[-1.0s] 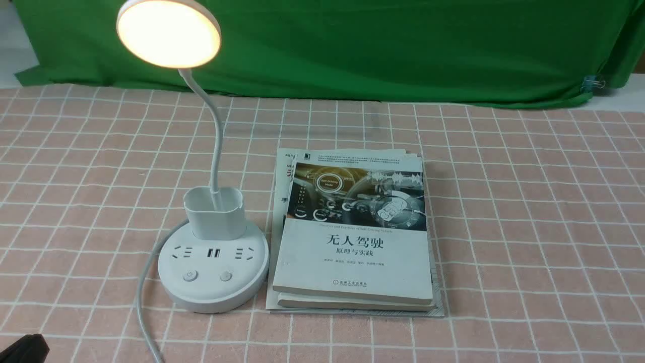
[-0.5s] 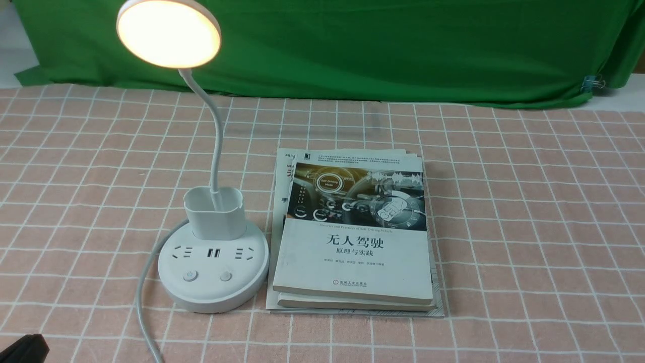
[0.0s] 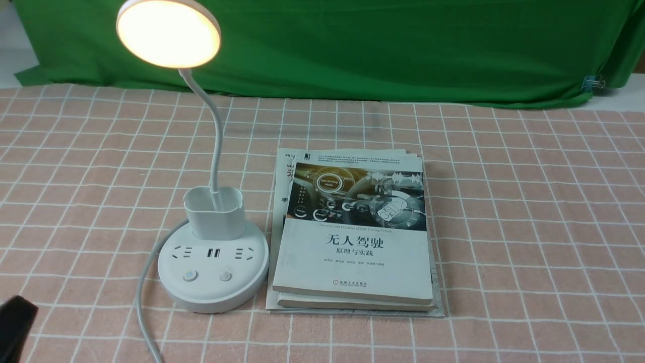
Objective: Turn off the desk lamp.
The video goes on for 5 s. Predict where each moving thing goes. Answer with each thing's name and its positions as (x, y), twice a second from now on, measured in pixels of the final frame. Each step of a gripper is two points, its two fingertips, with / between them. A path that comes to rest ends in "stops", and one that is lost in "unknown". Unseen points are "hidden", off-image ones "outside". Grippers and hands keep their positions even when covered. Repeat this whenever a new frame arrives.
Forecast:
robot's left gripper: (15, 316)/(15, 316) (19, 270)/(19, 270) (160, 293)/(160, 293) (227, 266)/(227, 266) (236, 267)/(236, 267) (229, 255)/(229, 255) (231, 272)/(231, 272) (227, 259)/(227, 259) (231, 271)/(231, 271) (233, 268)/(233, 268) (222, 256)/(222, 256)

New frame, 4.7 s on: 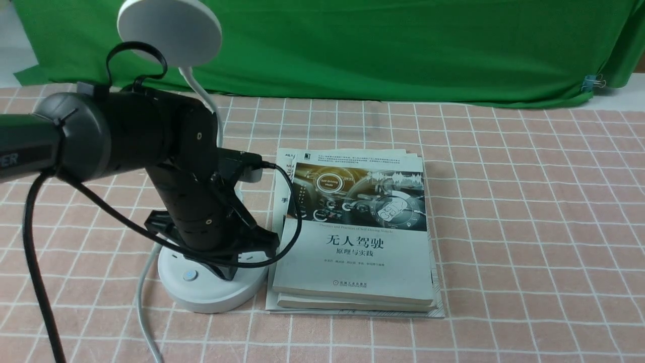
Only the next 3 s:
robot's left gripper: (234, 275)/(234, 275) (205, 255)/(205, 255) (137, 299)/(137, 299) (121, 316)/(121, 316) (6, 321)/(6, 321) (28, 355)/(28, 355) (28, 355)/(28, 355)

